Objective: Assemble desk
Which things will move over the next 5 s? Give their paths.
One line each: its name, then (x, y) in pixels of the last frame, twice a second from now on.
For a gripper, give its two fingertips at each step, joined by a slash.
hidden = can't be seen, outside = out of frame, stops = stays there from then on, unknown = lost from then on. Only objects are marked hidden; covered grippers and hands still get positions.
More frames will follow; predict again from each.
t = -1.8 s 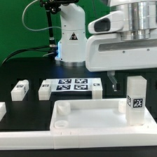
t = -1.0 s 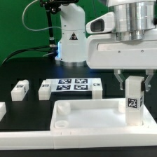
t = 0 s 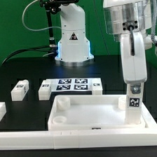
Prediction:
white desk leg: (134, 100) (132, 100) stops
white desk top: (97, 113) (95, 116) stops
gripper: (136, 86)/(136, 91) (136, 81)/(139, 92) (138, 63)/(143, 69) (136, 63)/(143, 69) (128, 63)/(145, 66) (121, 73)/(145, 74) (108, 81)/(134, 80) (88, 90)/(111, 87) (89, 86)/(111, 83) (88, 85)/(110, 85) (87, 86)/(108, 86)

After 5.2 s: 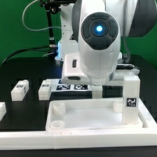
white desk leg: (97, 88) (97, 88) (97, 88) (96, 83) (94, 77) (88, 73) (80, 71) (72, 71) (68, 80) (69, 83) (62, 87)
gripper: (87, 86)/(109, 87) (87, 92)/(108, 92) (91, 93)/(104, 93) (93, 93)/(102, 93) (91, 83)/(100, 83) (76, 71)/(86, 71) (72, 67)/(83, 66) (62, 66)/(74, 65) (57, 66)/(70, 65) (63, 67)/(76, 67) (51, 73)/(64, 73)

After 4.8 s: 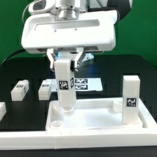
white desk leg: (131, 100) (131, 100) (131, 100) (131, 100) (130, 100) (129, 100) (128, 100) stops
white desk leg: (66, 86) (56, 89) (47, 92) (53, 96) (58, 95) (56, 97) (54, 99) (54, 100) (56, 101) stops
white desk top: (94, 116) (94, 116) (94, 116) (94, 116) (94, 116) (92, 116) (91, 116) stops
gripper: (57, 70)/(70, 70) (46, 74)/(60, 75) (39, 76)/(54, 76) (45, 79)/(59, 80) (51, 78)/(64, 78) (48, 81)/(61, 81) (46, 85)/(59, 86) (45, 85)/(60, 86) (38, 85)/(67, 87) (38, 85)/(67, 87) (33, 81)/(63, 81)

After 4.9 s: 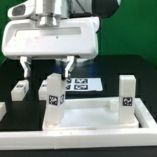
white desk leg: (127, 100) (127, 100) (128, 99) (130, 98) (133, 99) (136, 101) stops
white desk leg: (55, 101) (56, 101) (56, 101) (58, 101) (59, 101) (61, 102) (63, 102) (63, 102) (61, 102) stops
white desk top: (90, 116) (90, 116) (91, 116) (93, 115) (96, 116) (99, 117) stops
gripper: (32, 79)/(62, 79) (41, 82)/(70, 80) (43, 84)/(68, 83) (49, 84)/(61, 83) (50, 84)/(56, 86) (54, 83)/(54, 86) (50, 83)/(60, 89) (51, 85)/(75, 88) (42, 92)/(74, 90) (52, 91)/(65, 91) (54, 90)/(61, 94)

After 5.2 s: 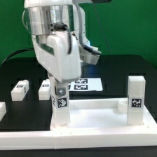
gripper: (55, 90)/(58, 94) (55, 88)/(60, 97) (53, 90)/(75, 95) (44, 91)/(75, 90) (54, 91)/(66, 91) (55, 91)/(63, 94) (59, 90)/(58, 95) (57, 89)/(65, 96) (52, 90)/(73, 95) (44, 94)/(74, 93) (53, 93)/(65, 94)

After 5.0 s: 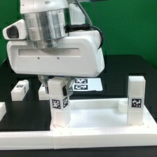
gripper: (53, 93)/(65, 94) (57, 93)/(62, 97) (64, 93)/(60, 98) (59, 89)/(71, 98) (52, 91)/(76, 96) (48, 94)/(70, 95) (53, 94)/(64, 96) (55, 93)/(58, 97) (59, 92)/(56, 96) (57, 90)/(64, 98) (52, 92)/(72, 97)

